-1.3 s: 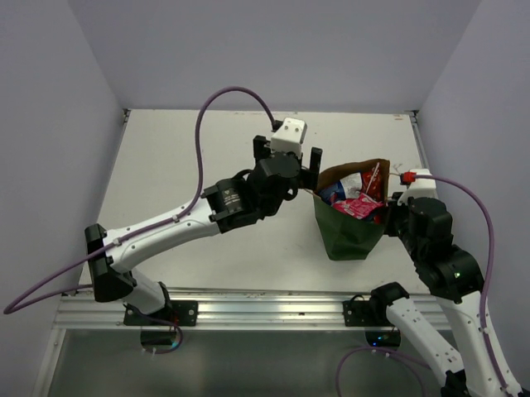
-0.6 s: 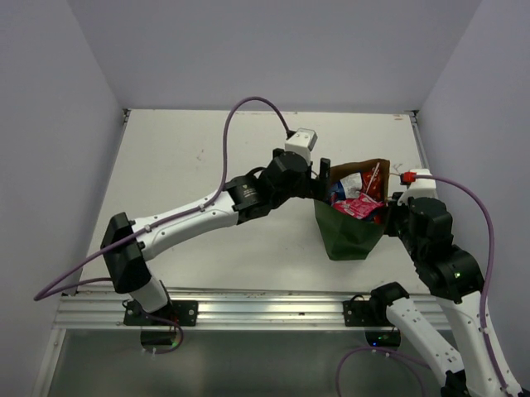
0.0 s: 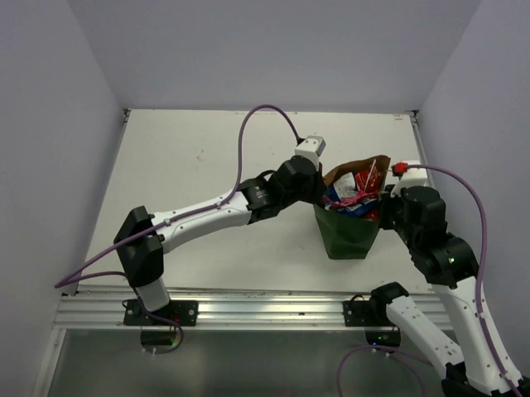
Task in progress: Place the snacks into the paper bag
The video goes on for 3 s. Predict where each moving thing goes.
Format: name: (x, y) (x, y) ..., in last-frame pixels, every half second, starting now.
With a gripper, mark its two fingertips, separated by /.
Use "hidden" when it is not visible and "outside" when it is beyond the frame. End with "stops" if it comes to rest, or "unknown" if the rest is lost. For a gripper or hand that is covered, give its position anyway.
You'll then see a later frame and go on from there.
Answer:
green paper bag: (350, 208) (329, 197) (268, 188) (274, 195) (279, 199) (282, 204) (281, 205)
pink snack packet: (350, 199) (327, 192) (268, 193) (268, 197) (272, 198) (268, 203) (267, 201)
blue and white snack bag: (345, 193) (326, 187) (271, 184) (269, 190) (273, 194) (271, 198) (269, 198)
red snack bag: (369, 188) (345, 176) (289, 179) (285, 180) (288, 183) (290, 188) (291, 190)
robot's left gripper: (326, 188)/(326, 188) (305, 178)/(305, 178) (258, 163)/(258, 163) (248, 186)/(248, 186) (255, 183)/(255, 183) (244, 177)/(272, 179) (201, 126)/(241, 122)
robot's right gripper: (379, 203)/(379, 203) (355, 190)/(355, 190) (293, 193)/(293, 193) (296, 190)/(297, 190) (304, 192)/(305, 192) (293, 194)/(316, 183) (323, 166)/(364, 156)

